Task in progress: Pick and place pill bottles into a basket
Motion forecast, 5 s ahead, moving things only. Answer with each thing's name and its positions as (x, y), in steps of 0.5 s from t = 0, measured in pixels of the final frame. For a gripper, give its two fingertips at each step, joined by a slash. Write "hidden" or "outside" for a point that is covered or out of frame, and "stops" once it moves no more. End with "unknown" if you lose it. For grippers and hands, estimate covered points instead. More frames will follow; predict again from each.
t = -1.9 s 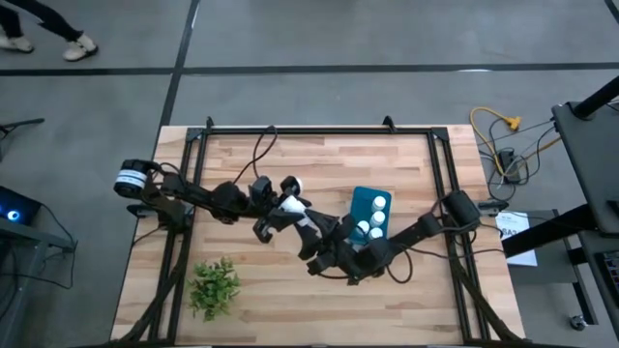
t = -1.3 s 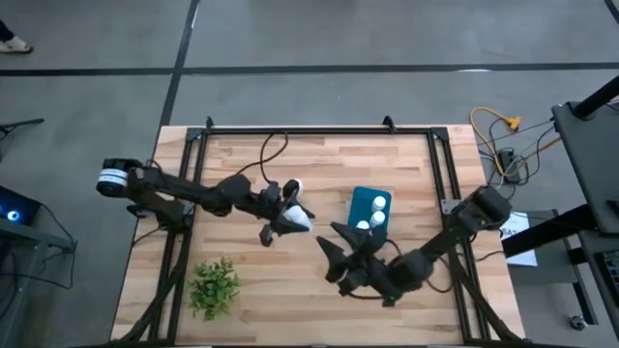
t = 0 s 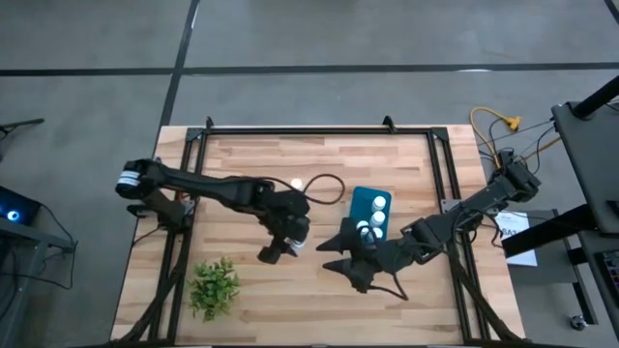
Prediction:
white pill bottle: (294, 242) (299, 247) (301, 251) (302, 254) (302, 258) (299, 262) (300, 263) (305, 264) (311, 265) (316, 261) (320, 258)
robot's left gripper: (303, 244)/(298, 253) (310, 248)/(304, 257) (314, 253)/(308, 262) (310, 255)/(304, 264) (307, 260)/(301, 270) (303, 265)/(297, 274) (305, 263)/(298, 272) (314, 265)/(307, 274) (325, 266)/(317, 275) (333, 260)/(326, 271) (333, 263)/(327, 274)
robot's right gripper: (322, 265)/(317, 249) (324, 267)/(317, 253) (319, 265)/(312, 251) (306, 261)/(301, 249) (305, 265)/(300, 252) (306, 269)/(300, 257) (309, 269)/(304, 256) (310, 268)/(307, 256) (314, 267)/(313, 254) (314, 263)/(314, 246) (316, 258)/(318, 242)

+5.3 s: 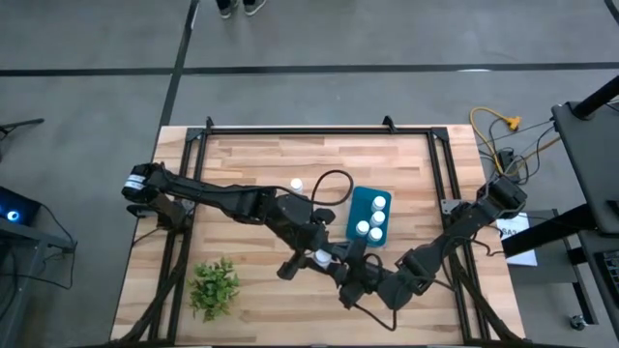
white pill bottle: (320, 259) (318, 261) (318, 260) (325, 253) (326, 253) (325, 253) (323, 252) (322, 251) (324, 251) (323, 252) (313, 248)
robot's left gripper: (334, 263)/(327, 274) (334, 263)/(326, 276) (334, 260)/(325, 274) (334, 249)/(325, 264) (332, 245)/(324, 260) (324, 243)/(315, 258) (328, 245)/(319, 260) (328, 248)/(318, 263) (328, 251)/(320, 262) (330, 250)/(322, 260) (316, 241)/(310, 251)

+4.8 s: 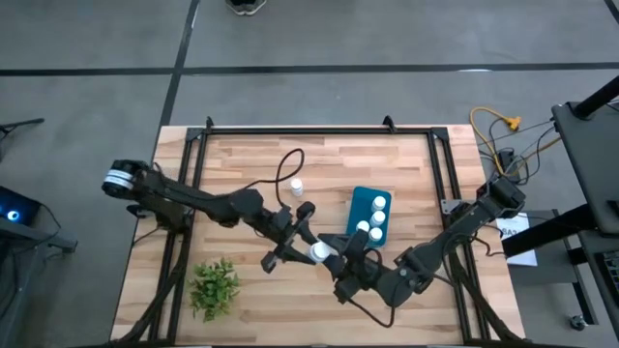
white pill bottle: (319, 252) (303, 243) (303, 257) (304, 267) (306, 271) (308, 272) (309, 273) (309, 272) (312, 265) (324, 245) hidden
robot's left gripper: (324, 246)/(318, 256) (305, 241)/(299, 251) (306, 256)/(300, 264) (308, 268)/(302, 277) (309, 270)/(303, 278) (310, 270)/(304, 278) (310, 270)/(303, 278) (311, 268)/(303, 280) (311, 260)/(301, 276) (296, 222)/(288, 241) (285, 217)/(278, 237)
robot's right gripper: (317, 257)/(321, 242) (315, 271)/(316, 255) (315, 278)/(311, 262) (318, 287)/(310, 270) (316, 284)/(309, 268) (315, 283)/(307, 267) (312, 279)/(309, 272) (312, 278)/(309, 270) (315, 276)/(311, 268) (327, 258)/(324, 249) (343, 228)/(341, 219)

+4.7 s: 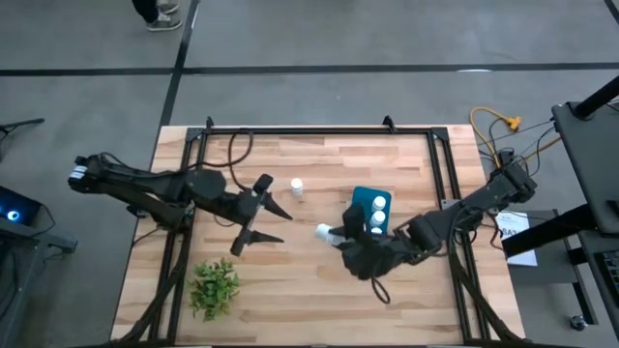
white pill bottle: (330, 235) hidden hidden hidden (363, 216) stops
robot's left gripper: (290, 217)/(283, 237) (284, 219)/(277, 238) (286, 220)/(279, 239) (286, 220)/(279, 239) (286, 220)/(279, 239) (286, 220)/(279, 239) (286, 220)/(279, 239) (286, 218)/(280, 237) (283, 192)/(285, 209) (282, 181)/(284, 198) (290, 173)/(291, 189)
robot's right gripper: (332, 244)/(330, 235) (350, 223)/(348, 214) (360, 214)/(359, 205) (362, 213)/(362, 204) (362, 216)/(361, 208) (362, 219)/(361, 211) (362, 220)/(361, 209) (360, 216)/(359, 206) (350, 211)/(348, 200) (339, 209)/(337, 197) (335, 218)/(332, 205)

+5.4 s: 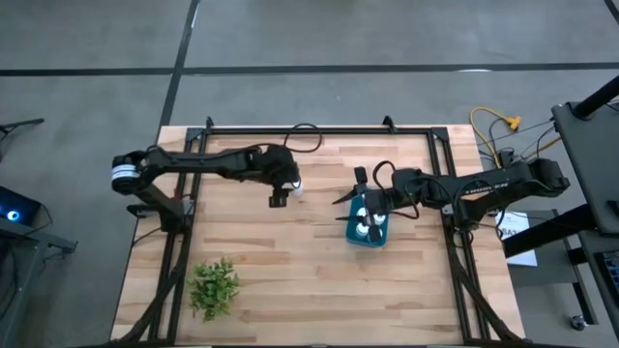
white pill bottle: (297, 188) (297, 188) (297, 188) (297, 188) (297, 187) (297, 186) (302, 184) (310, 186) (313, 191) (311, 197) (309, 203)
robot's left gripper: (294, 172)/(294, 186) (298, 171)/(297, 185) (299, 175)/(299, 188) (299, 176)/(299, 189) (302, 177)/(301, 190) (301, 180)/(301, 188) (306, 180)/(307, 187) (315, 175)/(316, 183) (312, 178)/(312, 186) (306, 182)/(303, 190) (307, 192)/(303, 200)

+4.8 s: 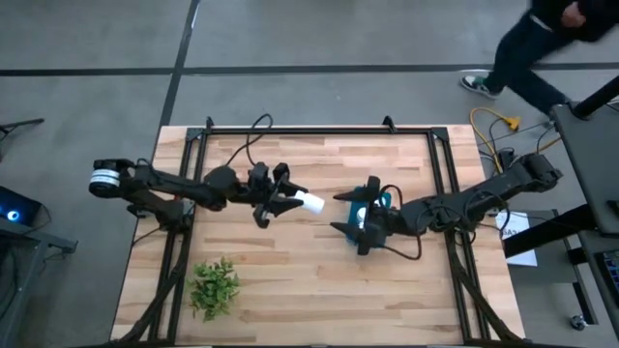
white pill bottle: (309, 201) (309, 207) (308, 216) (311, 216) (318, 217) (317, 219) (318, 222) (325, 222) (331, 221) (331, 224) (333, 231)
robot's left gripper: (307, 190)/(304, 198) (308, 195)/(304, 204) (306, 203)/(301, 212) (310, 203)/(306, 212) (316, 206)/(312, 215) (315, 207)/(310, 218) (312, 210)/(304, 223) (311, 215)/(305, 229) (309, 216)/(302, 229) (313, 206)/(308, 218) (323, 213)/(318, 226)
robot's right gripper: (331, 223)/(333, 198) (313, 226)/(316, 203) (308, 226)/(312, 205) (308, 226)/(312, 204) (309, 222)/(311, 208) (310, 222)/(311, 210) (309, 224)/(311, 212) (316, 220)/(319, 208) (320, 225)/(322, 213) (320, 231)/(321, 218) (320, 231)/(321, 219)

